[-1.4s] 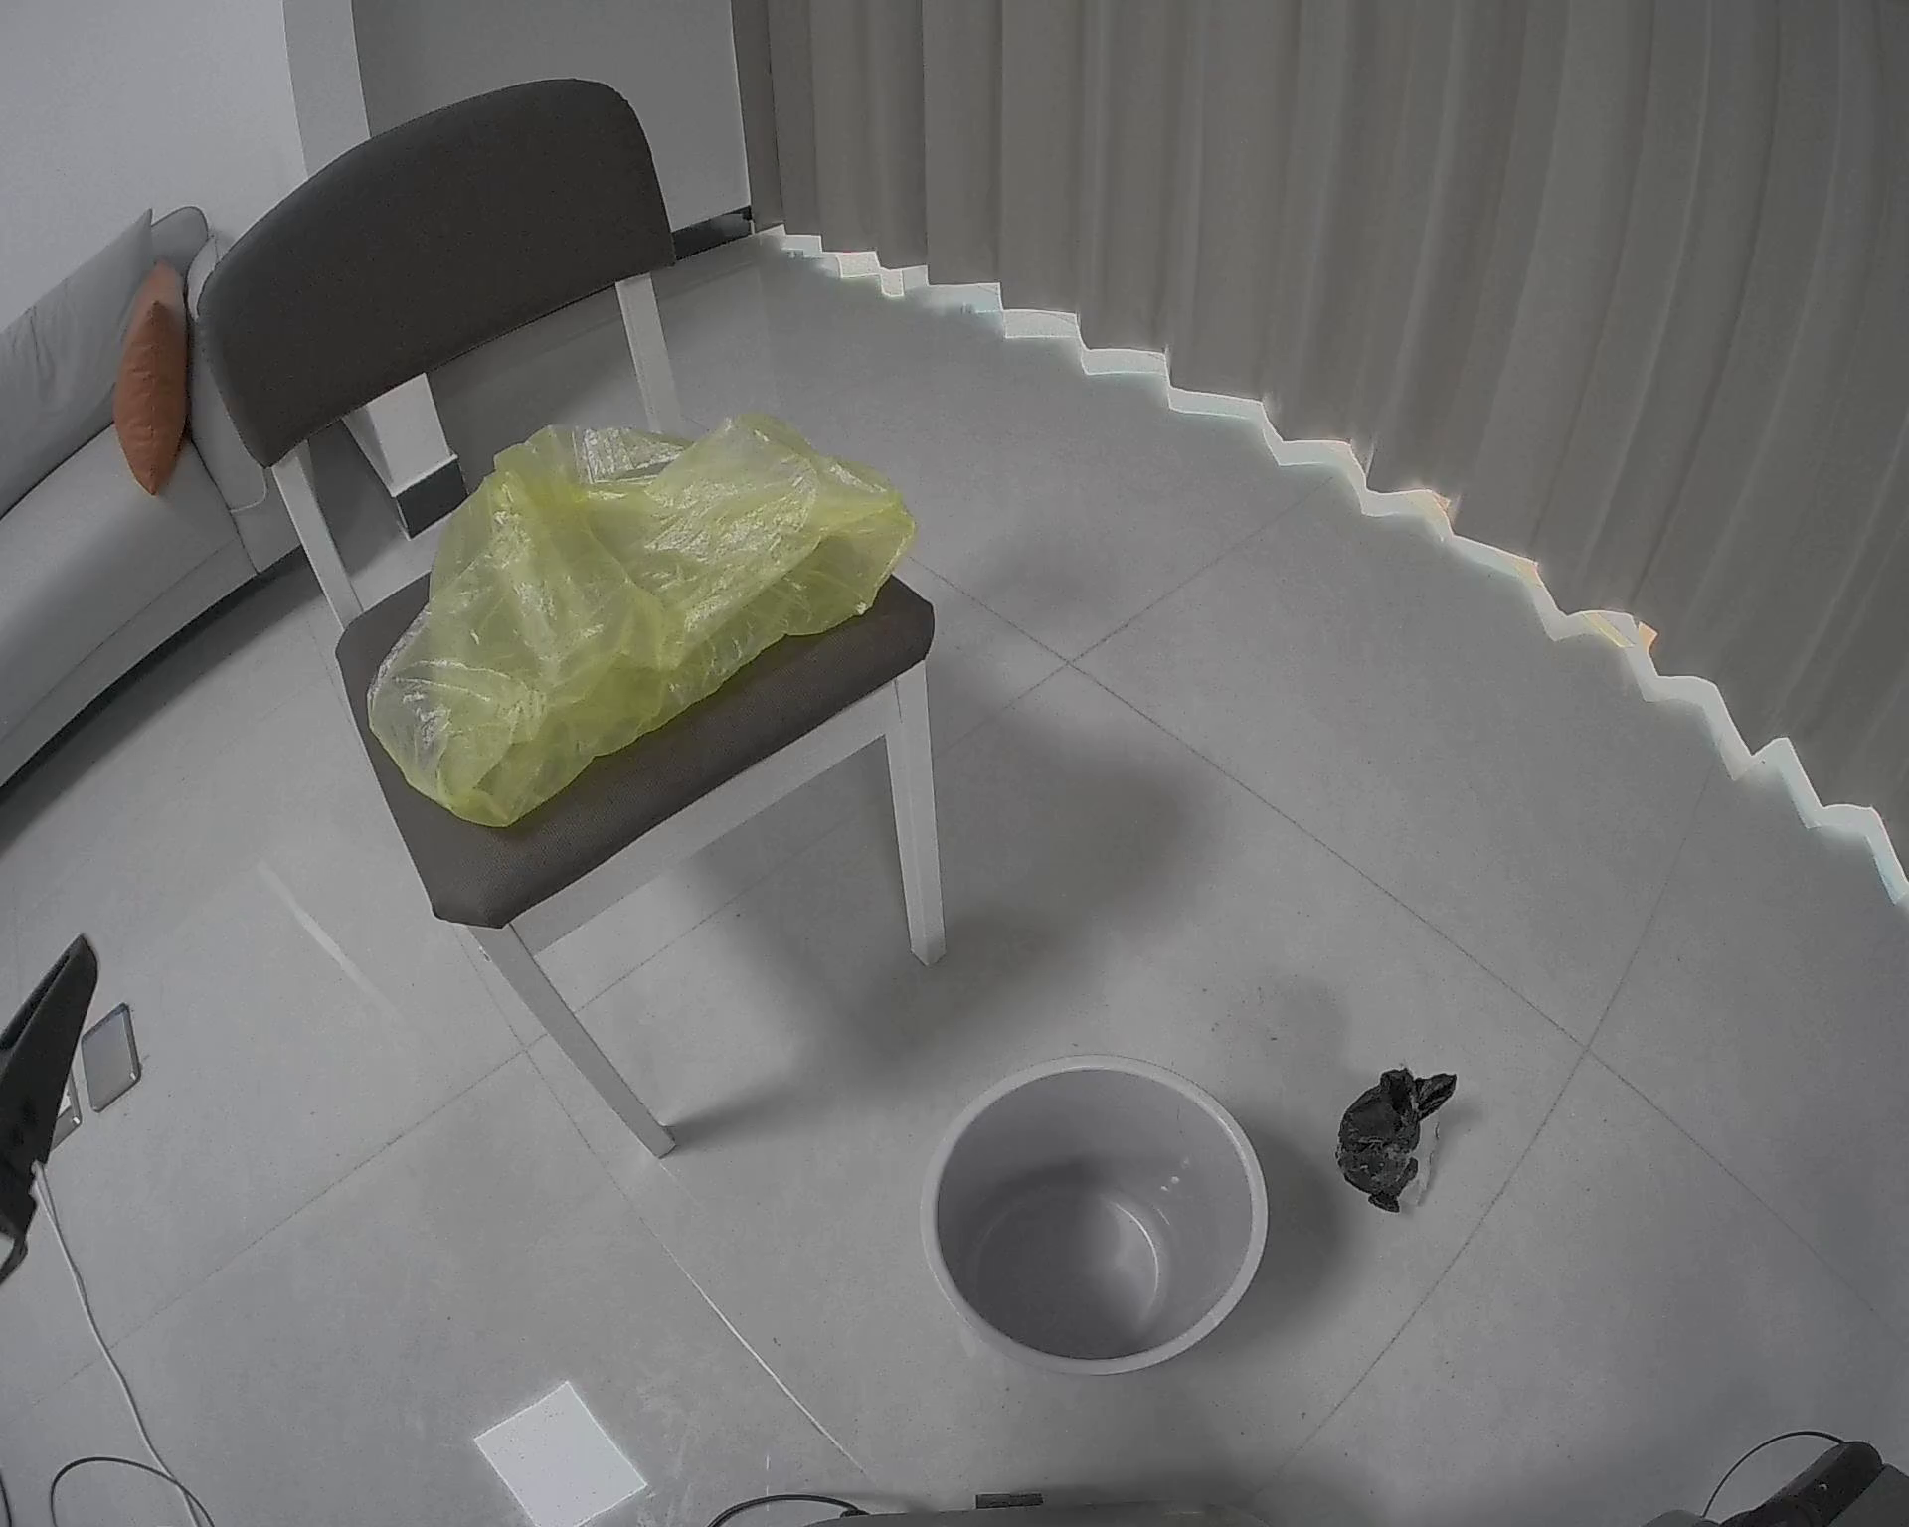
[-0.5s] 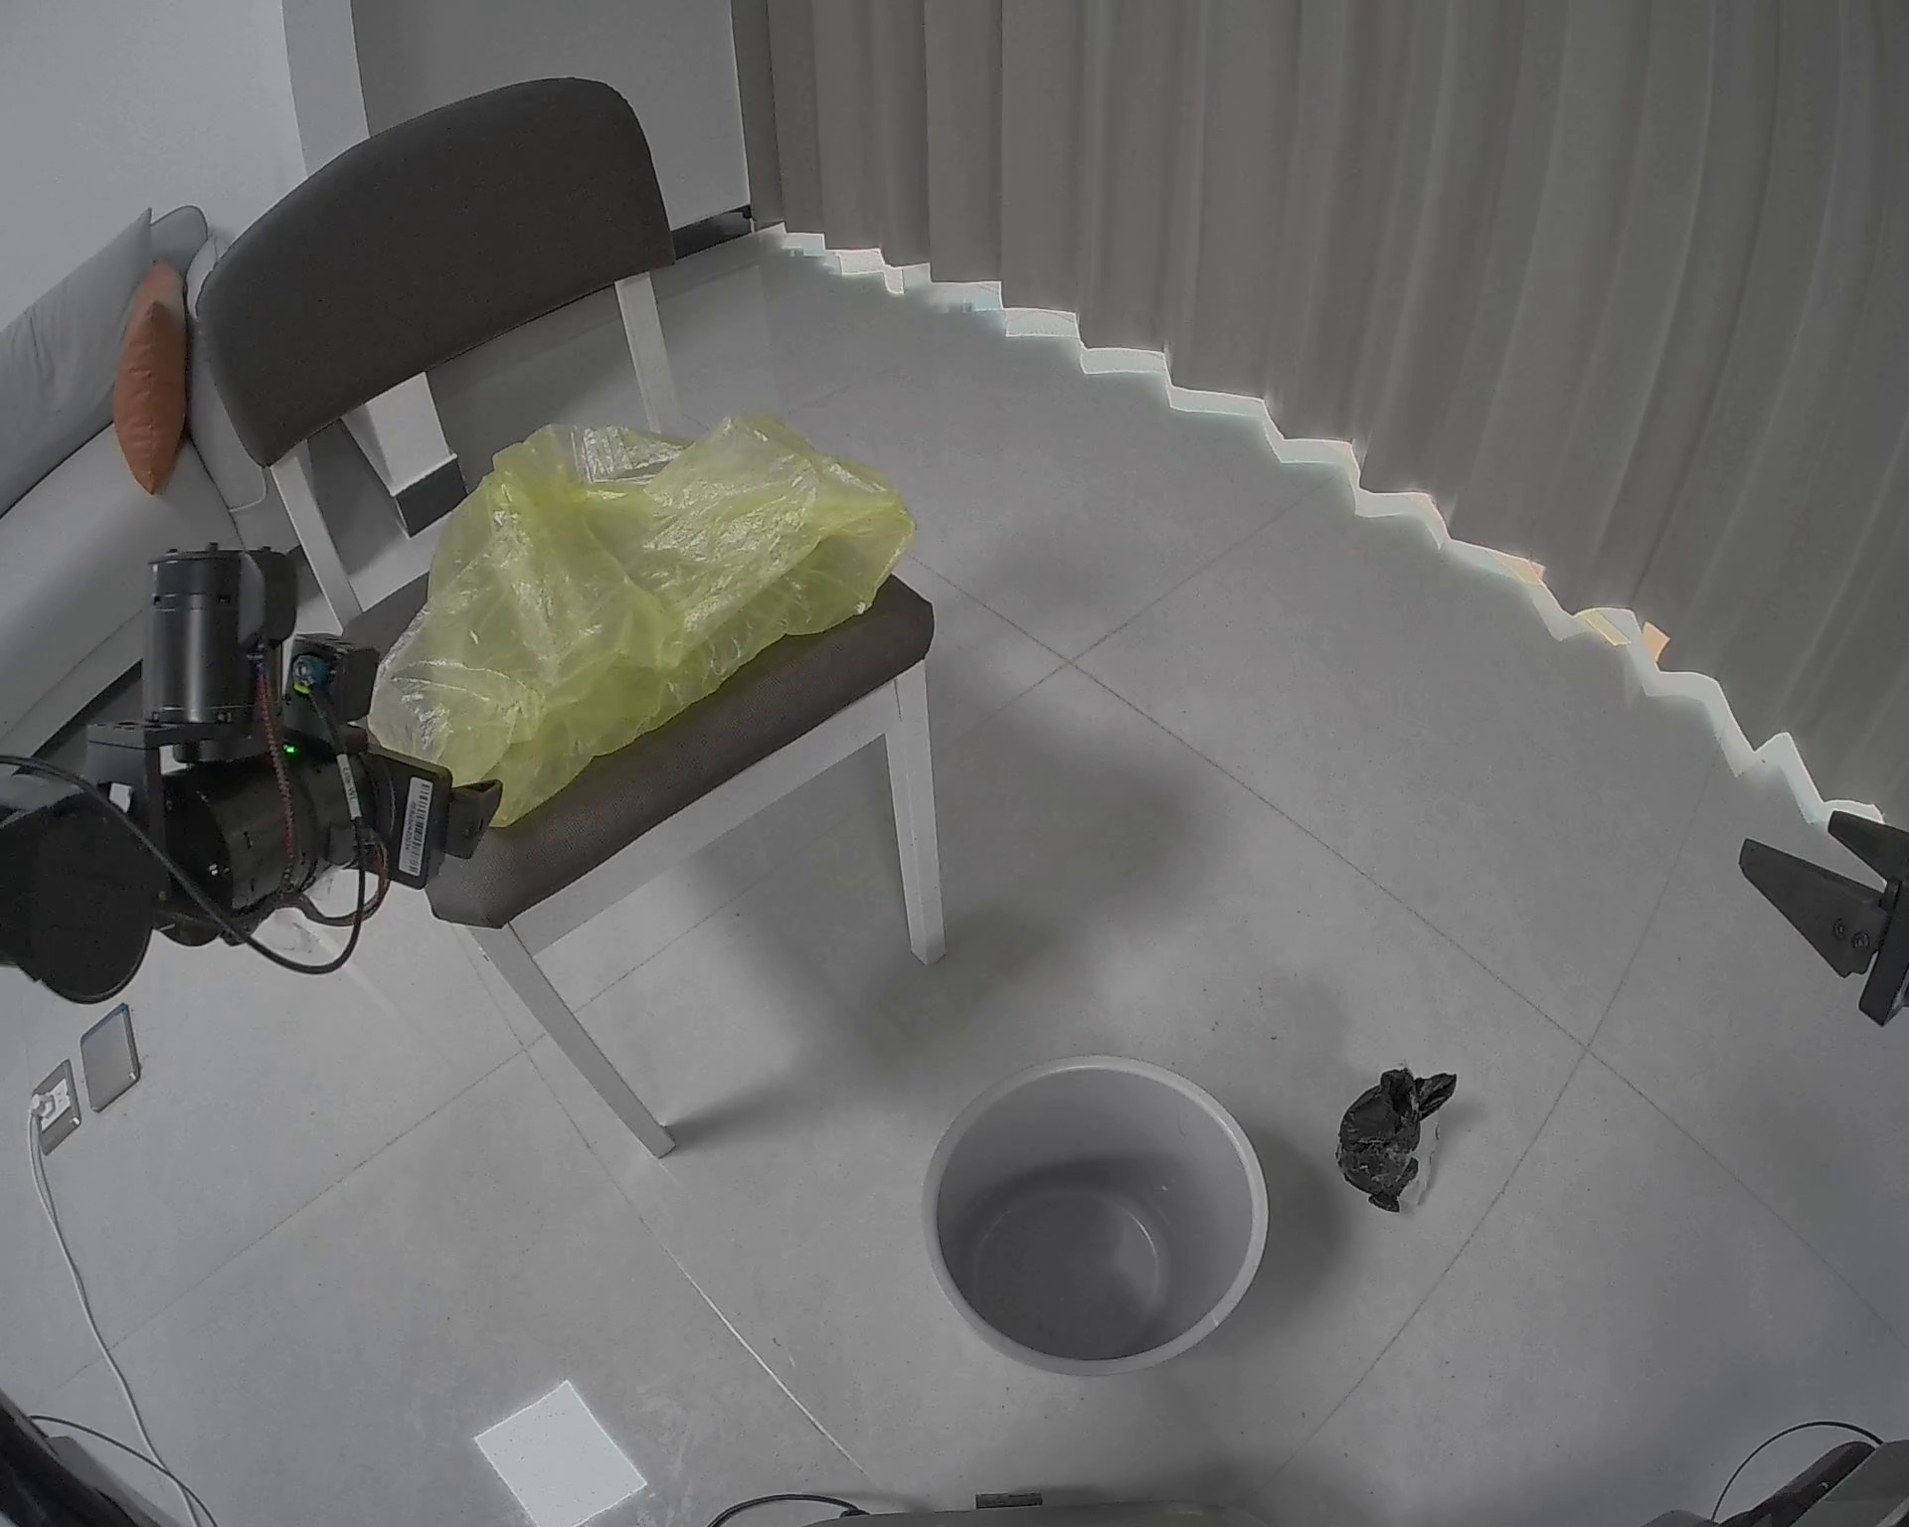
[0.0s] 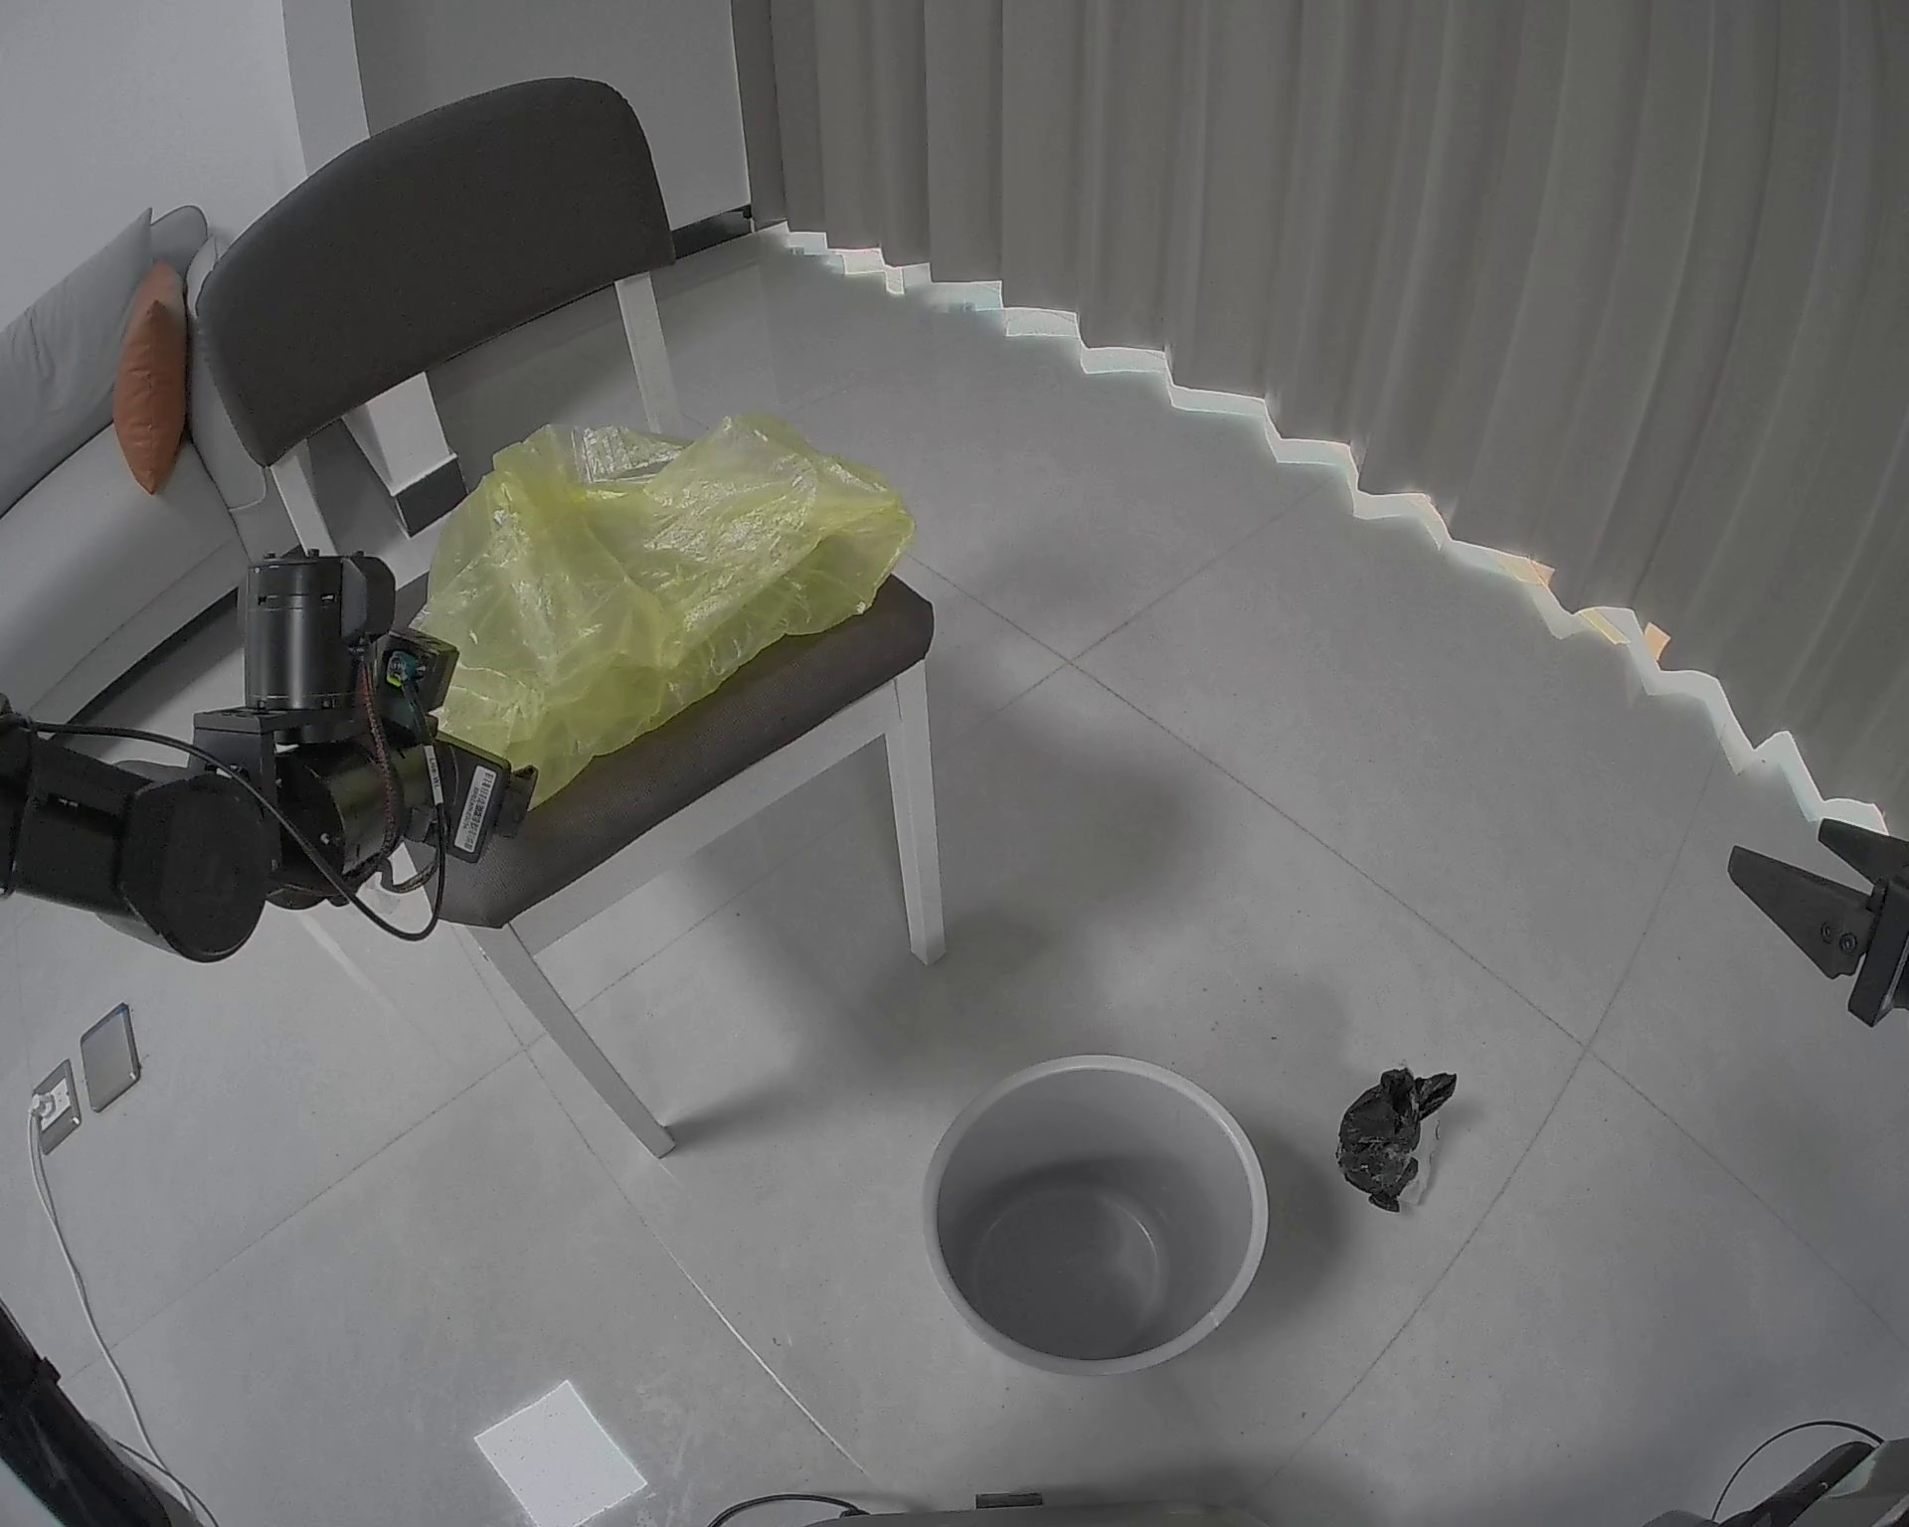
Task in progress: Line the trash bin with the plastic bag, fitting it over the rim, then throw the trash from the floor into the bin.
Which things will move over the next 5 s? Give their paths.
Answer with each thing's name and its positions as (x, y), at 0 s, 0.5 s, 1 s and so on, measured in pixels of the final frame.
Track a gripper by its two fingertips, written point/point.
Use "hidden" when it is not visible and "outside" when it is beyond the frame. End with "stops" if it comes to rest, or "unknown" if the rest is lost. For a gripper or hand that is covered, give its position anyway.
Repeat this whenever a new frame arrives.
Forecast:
yellow plastic bag: (632, 605) (641, 593) (650, 581) (701, 561) (781, 537) (895, 536) (998, 558) (1018, 559) (1061, 661) (1107, 909) (1124, 1104)
robot's left gripper: (389, 721)/(528, 786) (378, 712)/(510, 773) (433, 691)/(440, 694) (547, 462)/(555, 466) (687, 321)/(696, 327) (748, 280)/(757, 289) (761, 187)/(771, 195) (774, 148)/(785, 154) (768, 254)/(781, 256) (841, 847)/(853, 850) (891, 992)/(901, 994)
robot's right gripper: (1739, 856)/(1824, 833) (1734, 859)/(1819, 837) (1728, 868)/(1813, 843) (1693, 849)/(1766, 803) (1633, 701)/(1712, 681) (1496, 683)/(1596, 674) (1371, 802)/(1490, 781) (1411, 835)/(1420, 833) (1420, 896)/(1426, 895) (1440, 991)/(1446, 990) (1405, 1115)/(1411, 1113)

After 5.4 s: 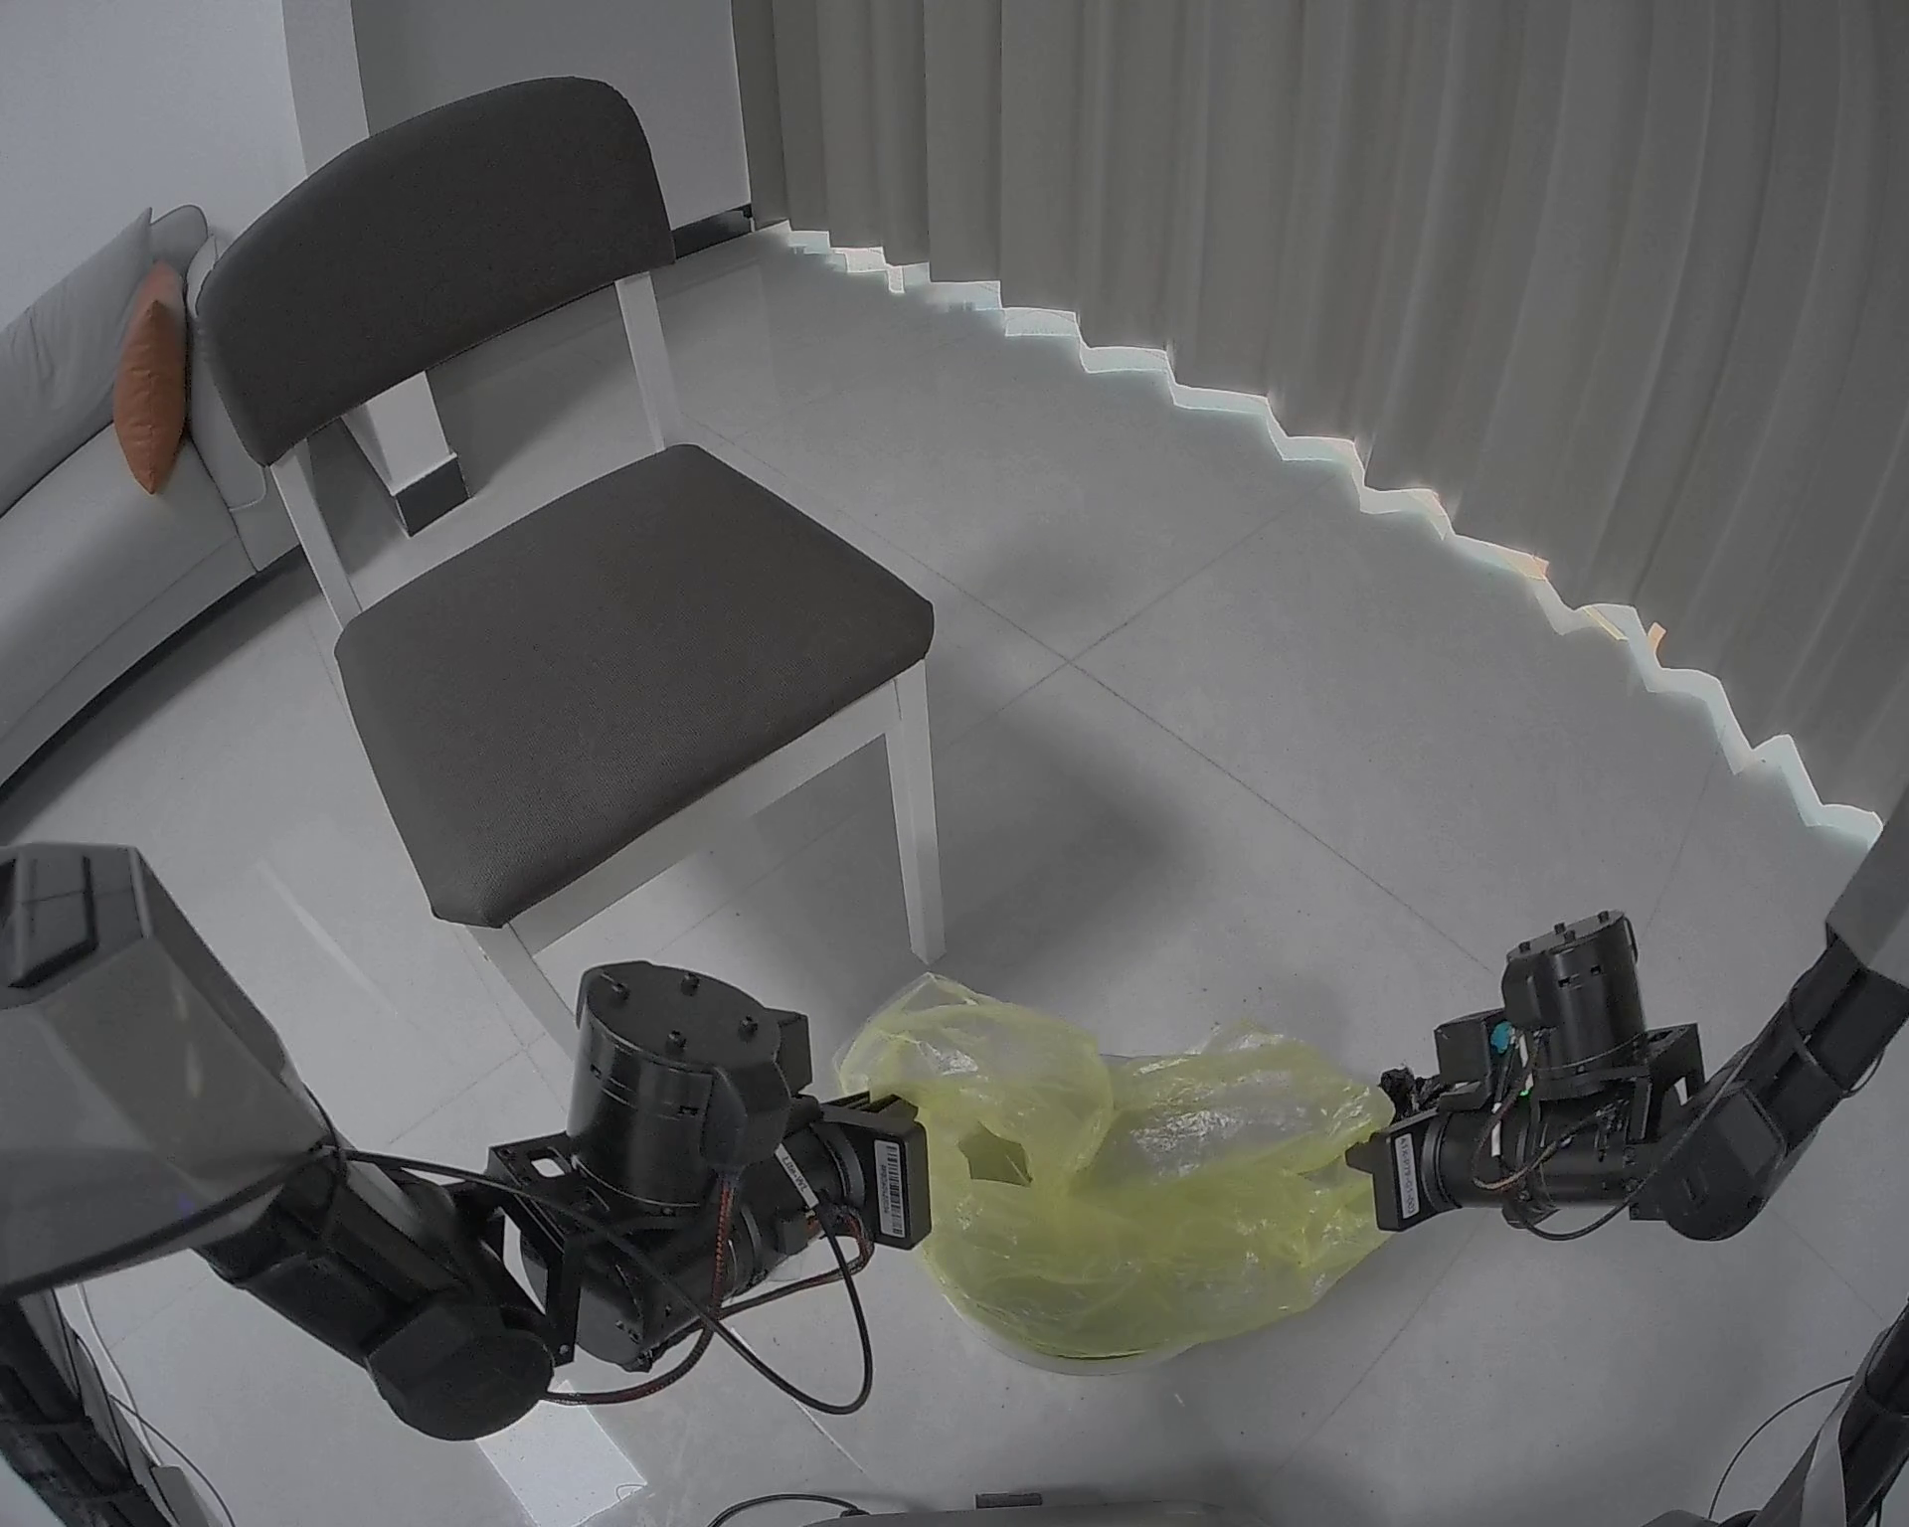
yellow plastic bag: (1113, 1178) (1093, 1218) (1089, 1230) (1089, 1229) (1089, 1229) (1089, 1229) (1086, 1199) (1101, 1178) (1101, 1183) (1098, 1193) (1101, 1199)
robot's left gripper: (903, 1107)/(912, 1109) (864, 1192)/(872, 1194) (877, 1197)/(885, 1198) (859, 1204)/(886, 1209) (795, 1190)/(937, 1216) (776, 1168)/(920, 1193) (772, 1159)/(918, 1183) (763, 1144)/(908, 1165) (769, 1121)/(907, 1134) (775, 1133)/(909, 1145) (763, 1138)/(892, 1159)
robot's right gripper: (1352, 1155)/(1357, 1153) (1333, 1209)/(1339, 1207) (1309, 1225)/(1313, 1223) (1293, 1249)/(1401, 1183) (1207, 1162)/(1315, 1089) (1194, 1184)/(1267, 1126) (1239, 1069)/(1244, 1066) (1228, 989)/(1233, 986) (1240, 1046)/(1248, 1042) (1235, 1063)/(1340, 1006) (1290, 1155)/(1393, 1095)

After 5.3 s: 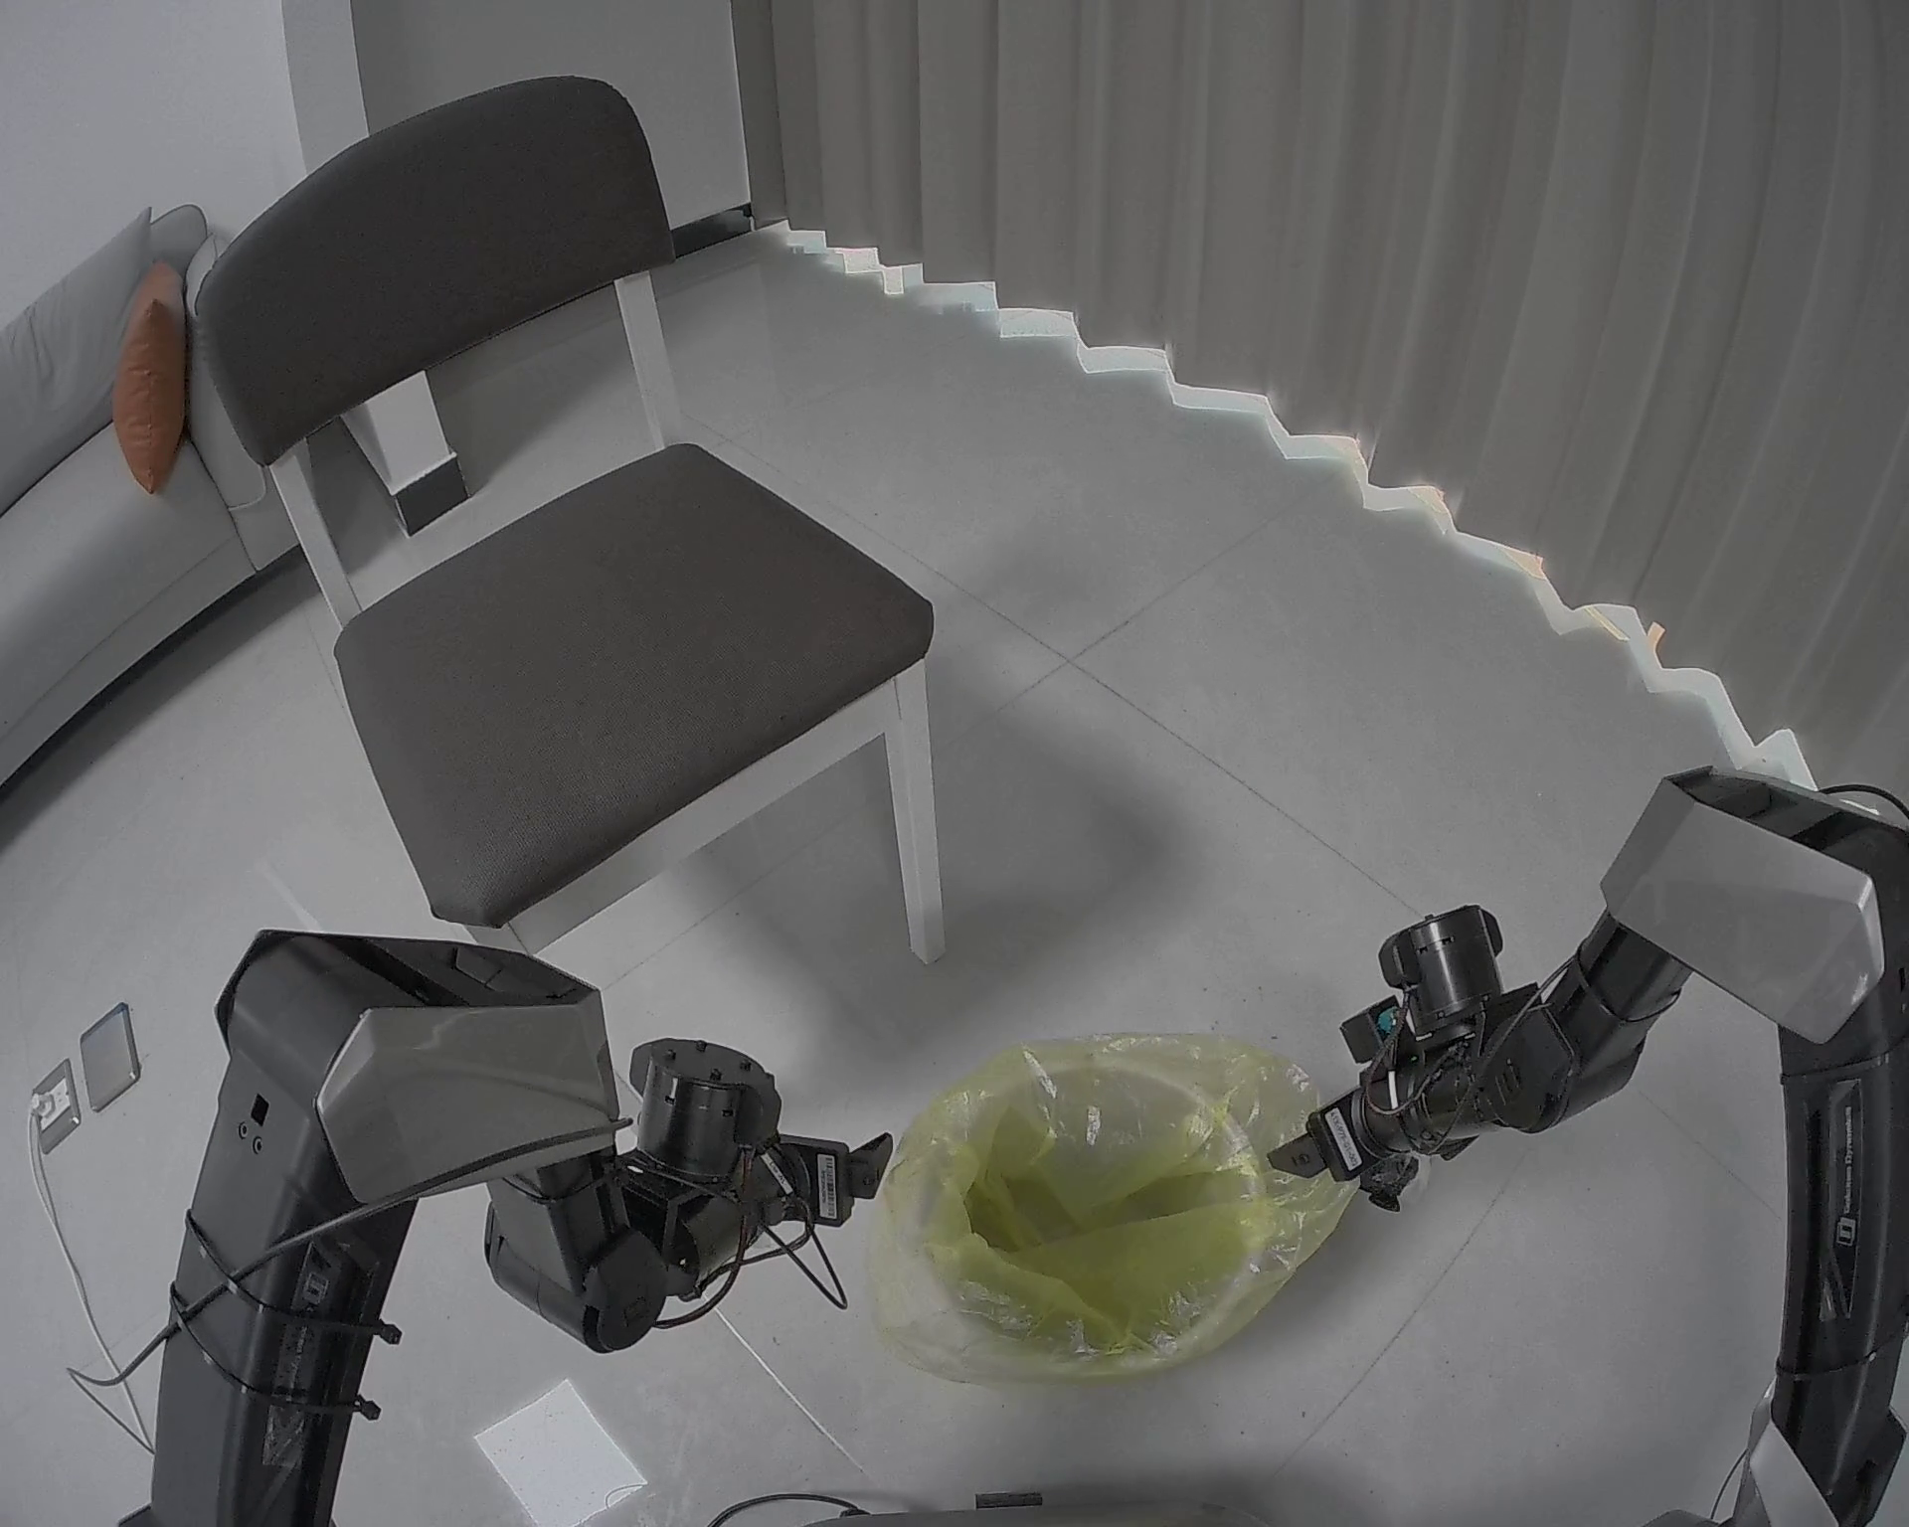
yellow plastic bag: (1104, 1205) (1104, 1210) (1104, 1216) (1104, 1220) (1104, 1220) (1103, 1213) (1101, 1181) (1096, 1158) (1095, 1145) stops
crumpled black and white trash: (1393, 1136) (1393, 1136) (1393, 1136) (1393, 1136) (1393, 1136) (1392, 1131) (1387, 1104) (1383, 1084) (1380, 1074) (1377, 1068) (1369, 1020)
robot's left gripper: (760, 1129)/(886, 1149) (793, 1076)/(927, 1098) (837, 1134)/(969, 1169) (777, 1145)/(903, 1178) (790, 1140)/(918, 1175) (786, 1118)/(917, 1151) (806, 1090)/(936, 1127) (806, 1090)/(936, 1127) (810, 1097)/(940, 1134) stops
robot's right gripper: (1277, 1156)/(1378, 1098) (1272, 1157)/(1372, 1098) (1320, 1146)/(1420, 1084) (1317, 1156)/(1414, 1090) (1306, 1179)/(1401, 1109) (1370, 1064)/(1467, 1008) (1375, 994)/(1471, 955) (1353, 938)/(1448, 910) (1347, 983)/(1437, 958) (1349, 1023)/(1439, 996) (1399, 1024)/(1404, 1022)

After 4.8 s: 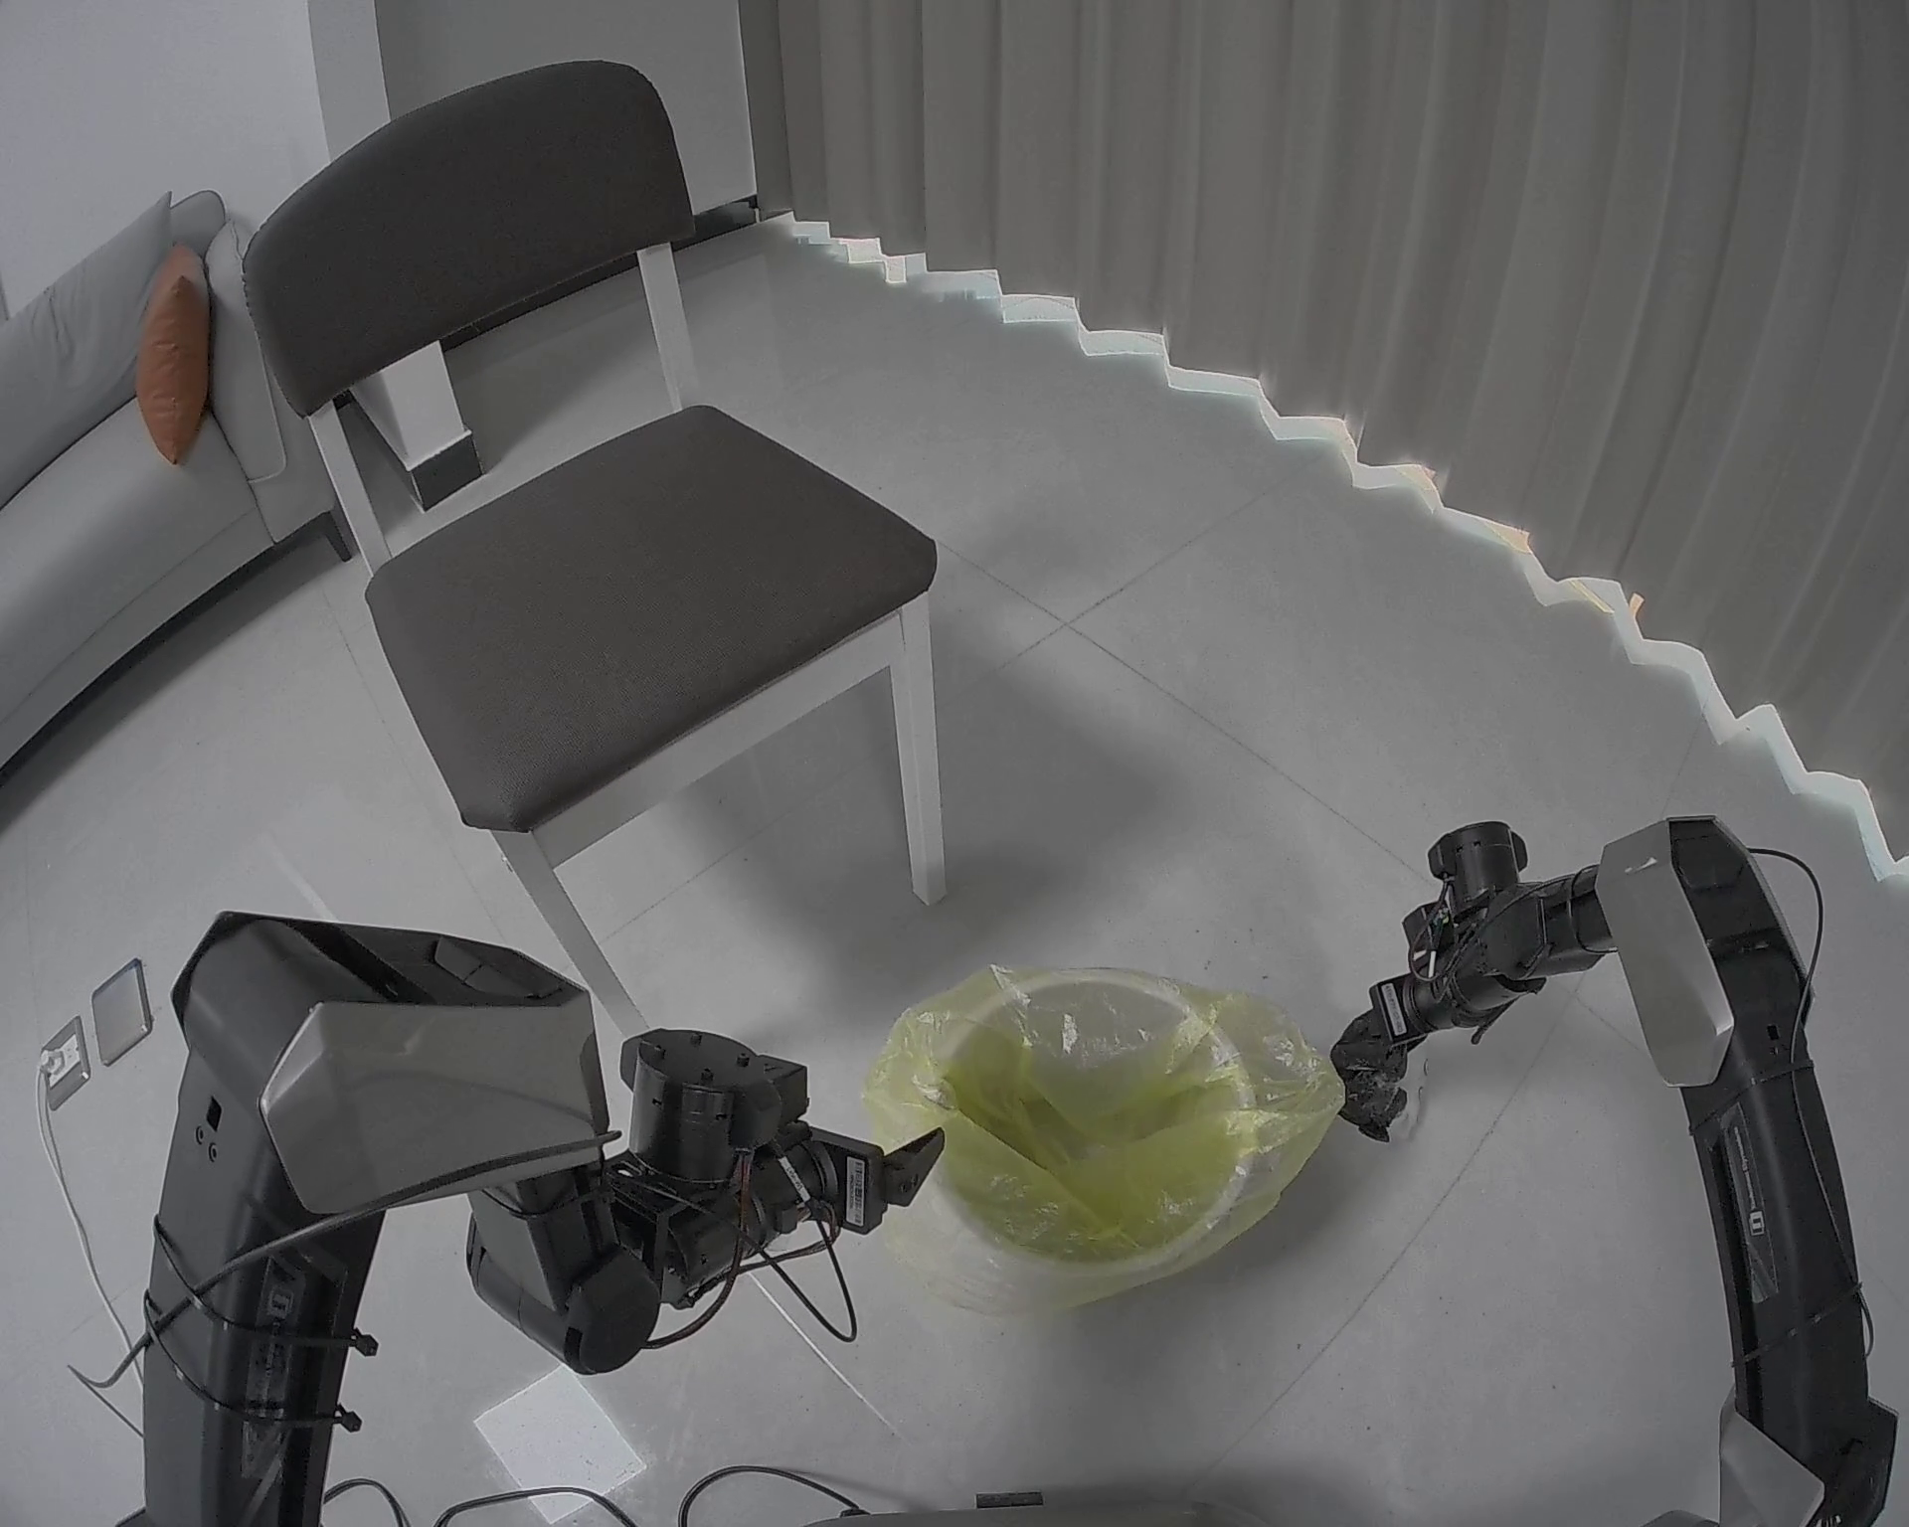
crumpled black and white trash: (1375, 1065) (1360, 953) (1309, 933) (1203, 1051) (1098, 1169) (1073, 1189) (1069, 1185) stops
robot's left gripper: (810, 1107)/(938, 1145) (802, 1087)/(931, 1124) (758, 1053)/(889, 1087) (720, 1038)/(852, 1069) (717, 1040)/(849, 1072) (716, 1042)/(848, 1073) (717, 1047)/(848, 1079) (722, 1050)/(853, 1082) (724, 1052)/(856, 1085) (718, 1059)/(850, 1091) (722, 1068)/(853, 1101)
robot's right gripper: (1378, 1028)/(1410, 1019) (1422, 906)/(1428, 904) (1291, 897)/(1298, 892) (1151, 1043)/(1157, 1037) (1092, 1162)/(1098, 1157) (1119, 1047)/(1125, 1043) (1128, 1117)/(1134, 1113) (1083, 1134)/(1184, 1067) (1171, 1100)/(1280, 1036) (1276, 1089)/(1376, 1035) (1269, 1095)/(1363, 1042)

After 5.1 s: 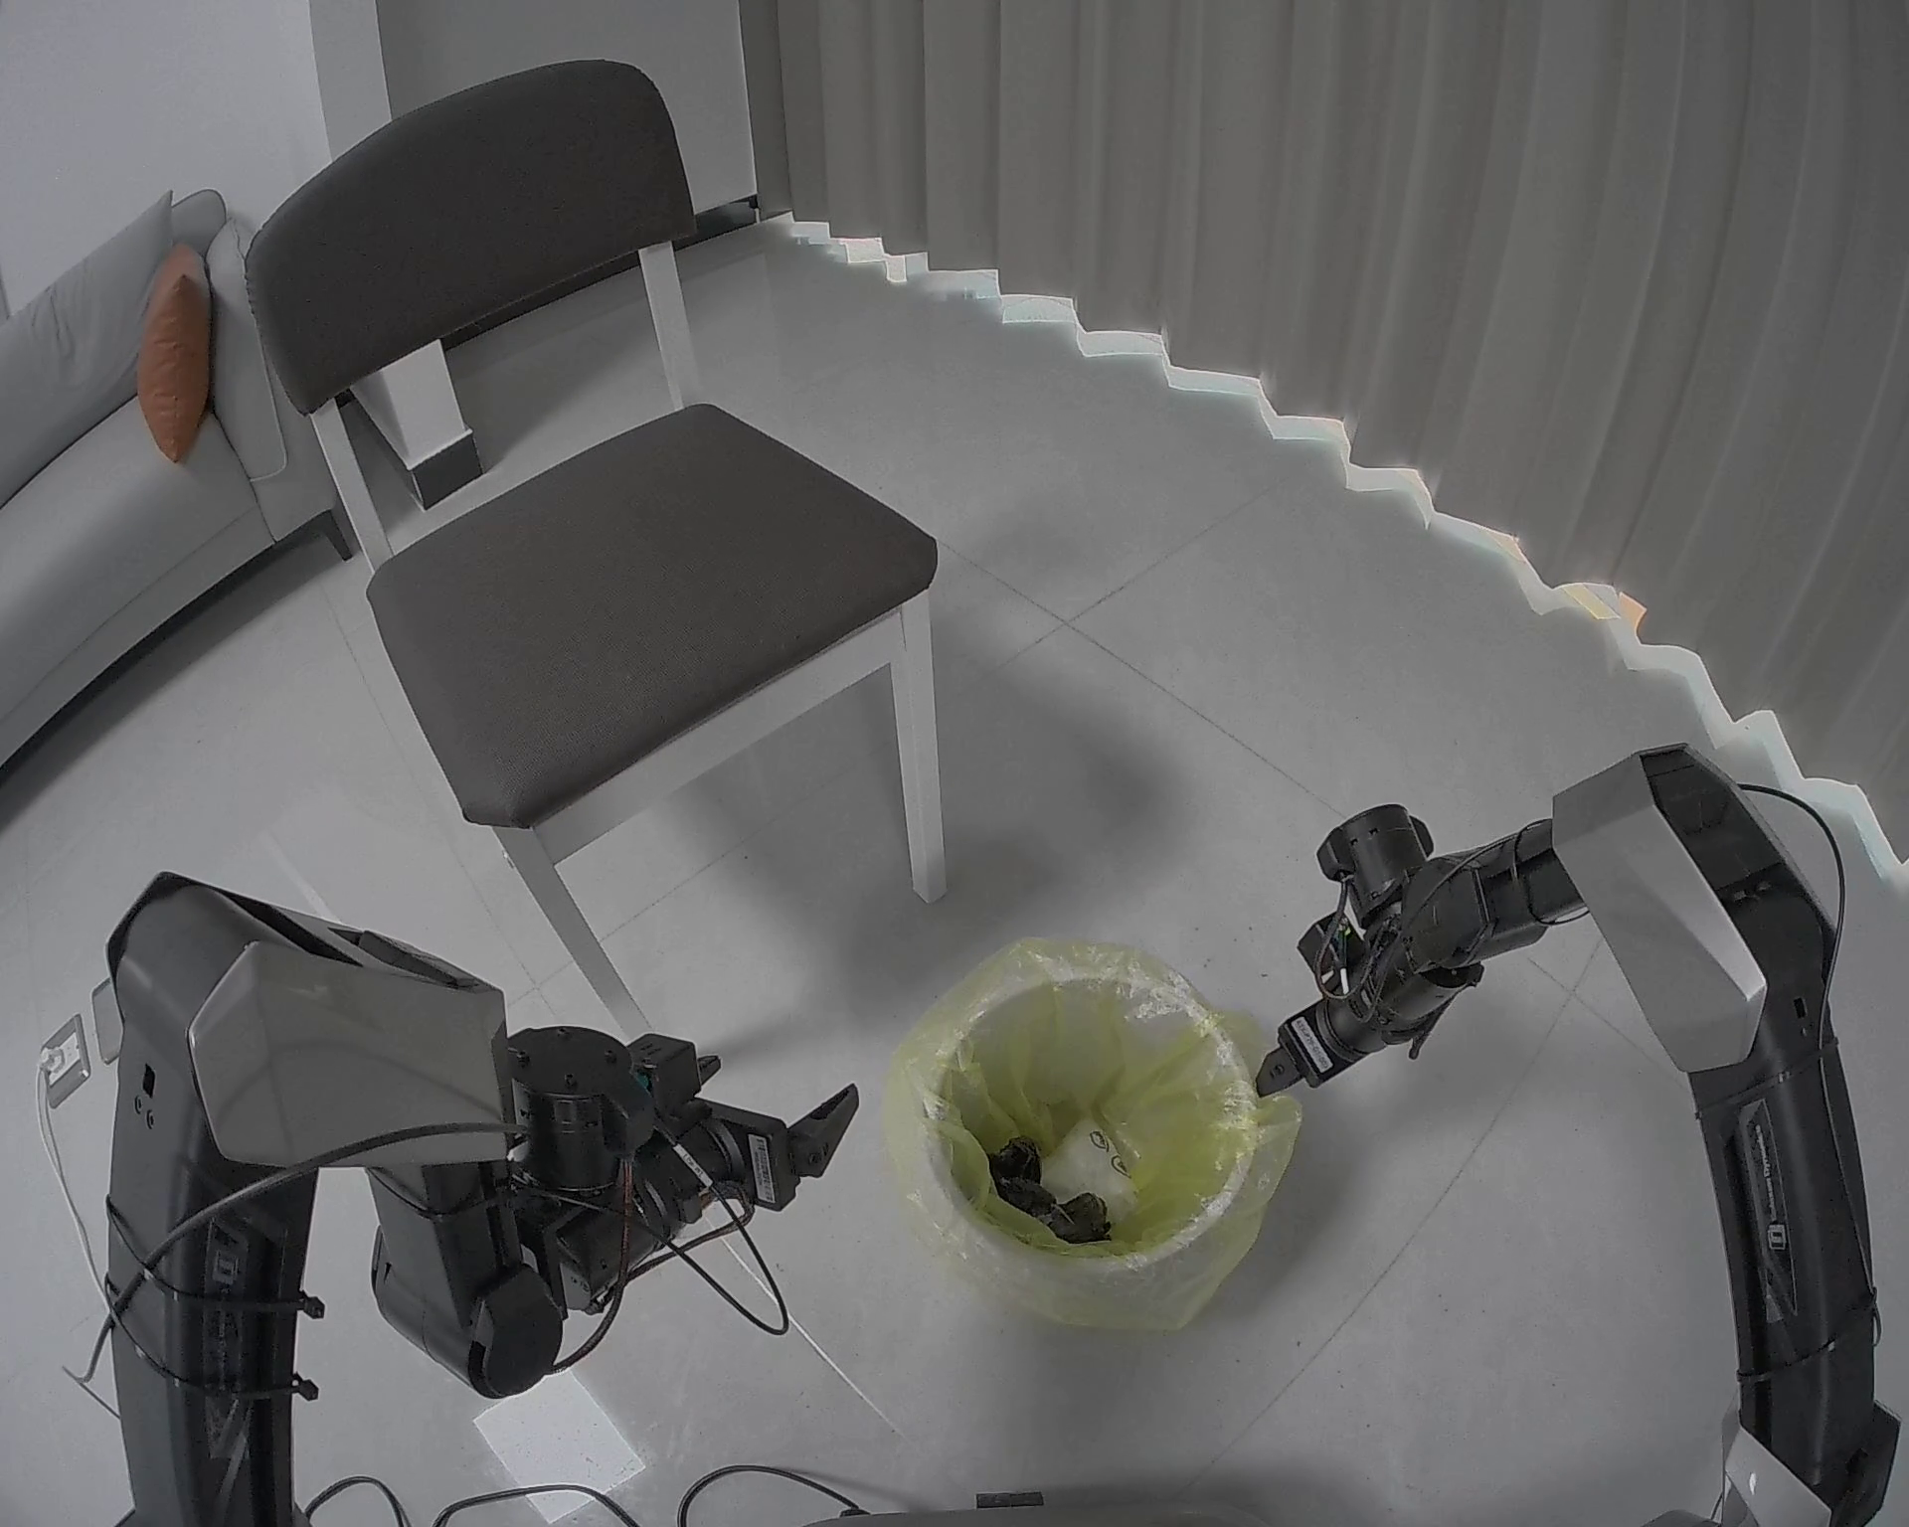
robot's left gripper: (722, 1069)/(853, 1102) (720, 1051)/(853, 1084) (637, 948)/(781, 978) (424, 906)/(566, 925) (267, 998)/(401, 1029) (132, 1000)/(241, 1051) (67, 1071)/(163, 1138) (39, 1152)/(140, 1233) (15, 1173)/(113, 1262) (76, 1233)/(189, 1323) (66, 1262)/(181, 1304)
robot's right gripper: (1264, 1087)/(1358, 1033) (1358, 1030)/(1456, 976) (1509, 922)/(1620, 865) (1749, 944)/(1853, 884) (1839, 1217)/outside (1898, 1279)/outside (1861, 1284)/outside (1823, 1262)/outside (1832, 1248)/outside stops

